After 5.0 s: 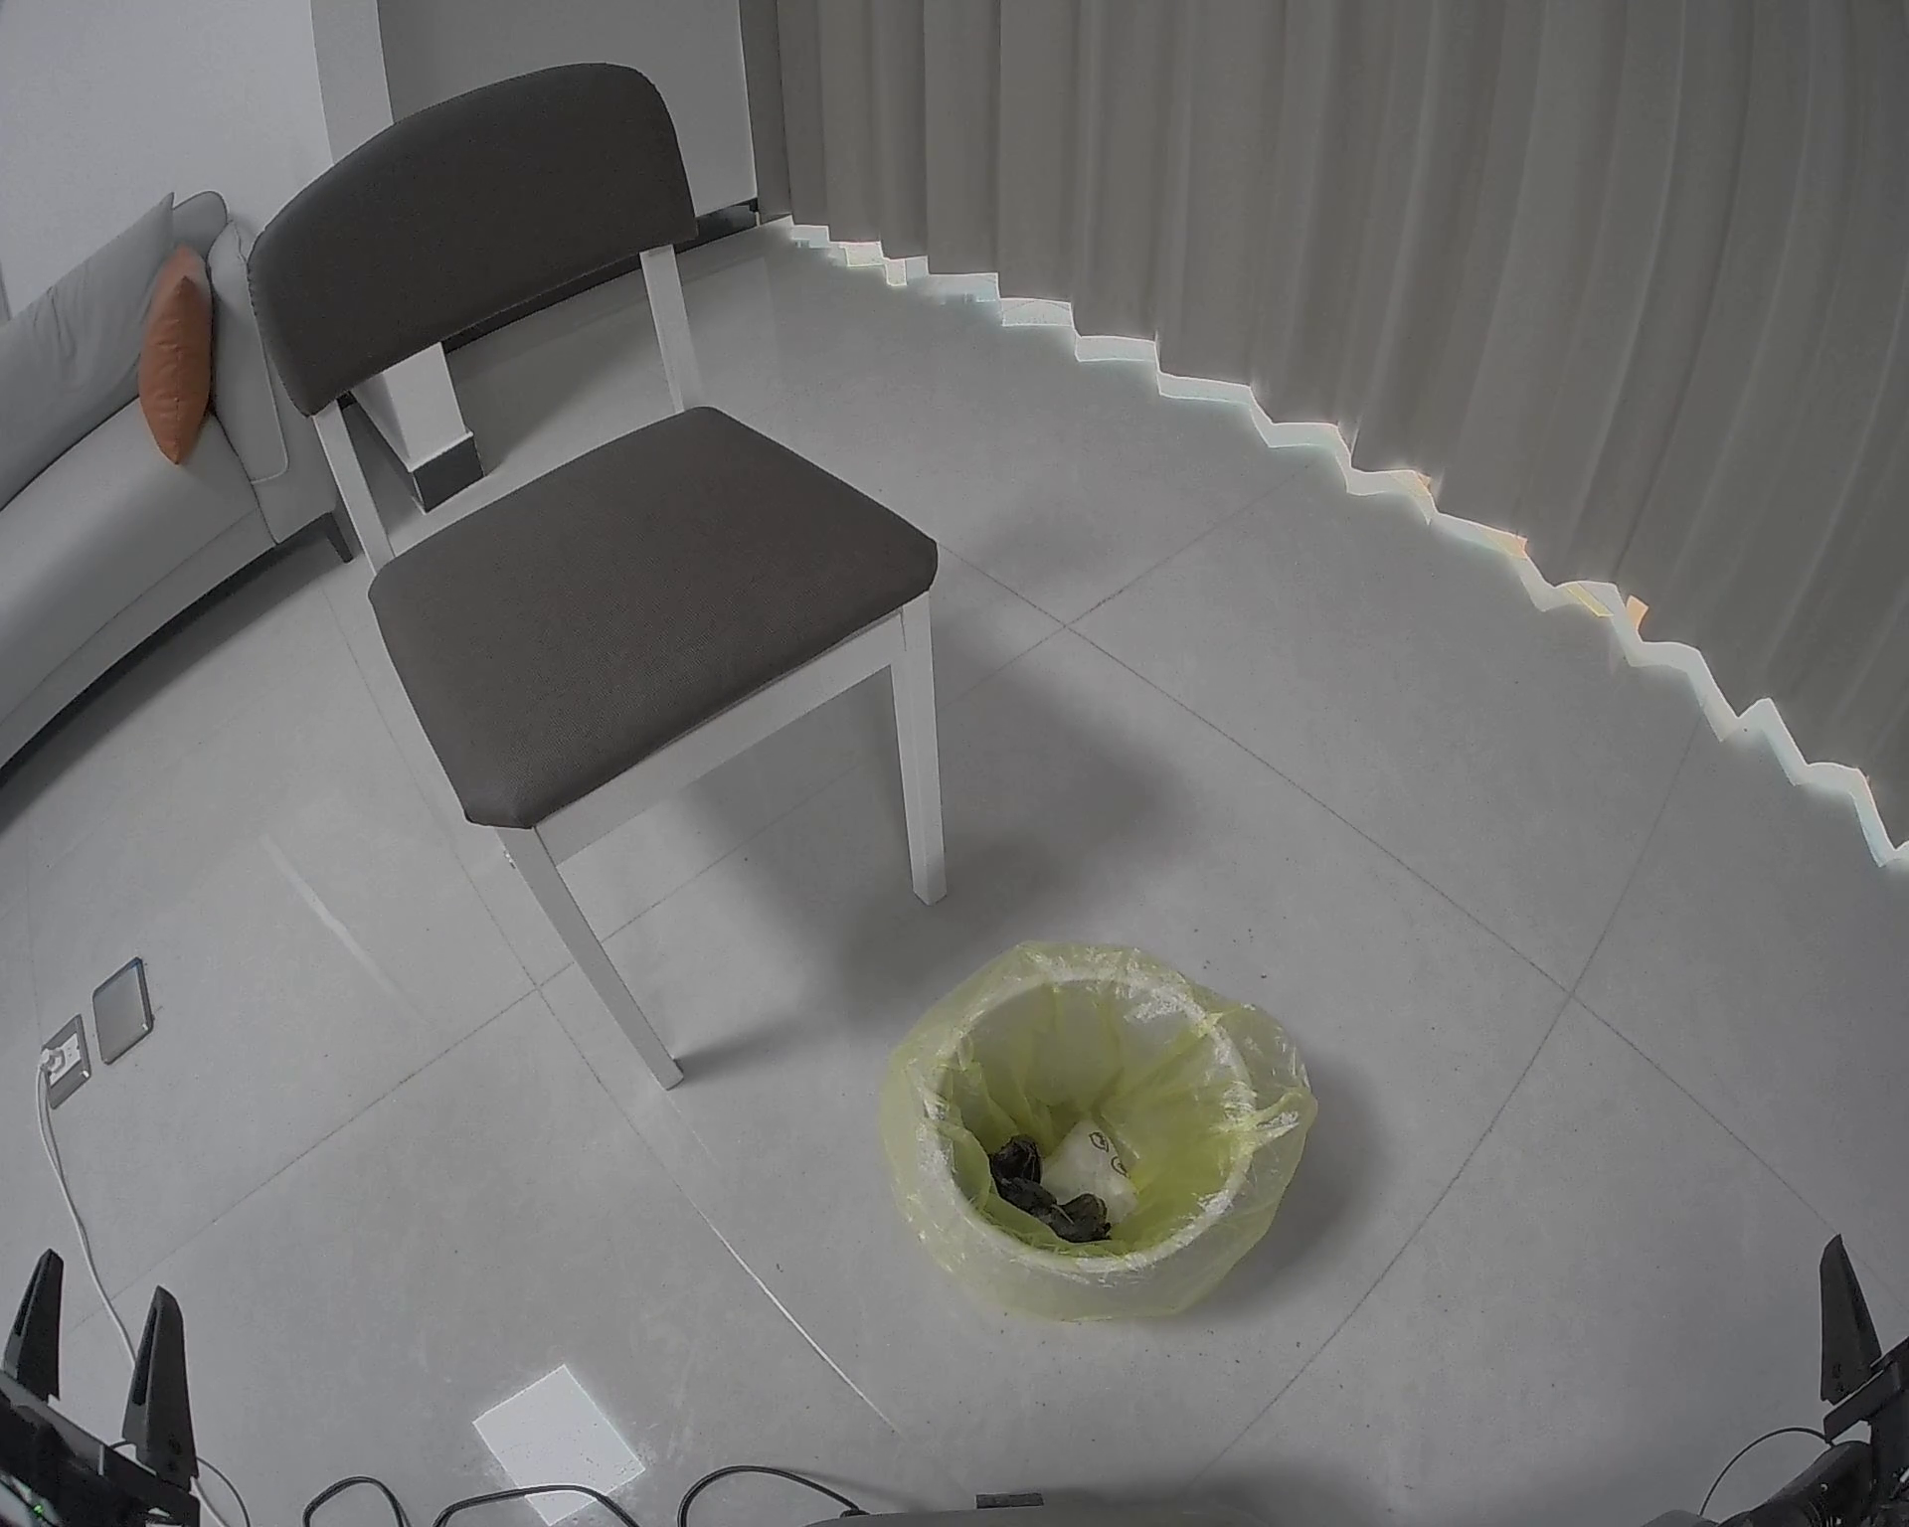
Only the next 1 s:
robot's left gripper: (66, 1262)/(181, 1304) (108, 1287)/(249, 1362) (101, 1282)/(232, 1348)

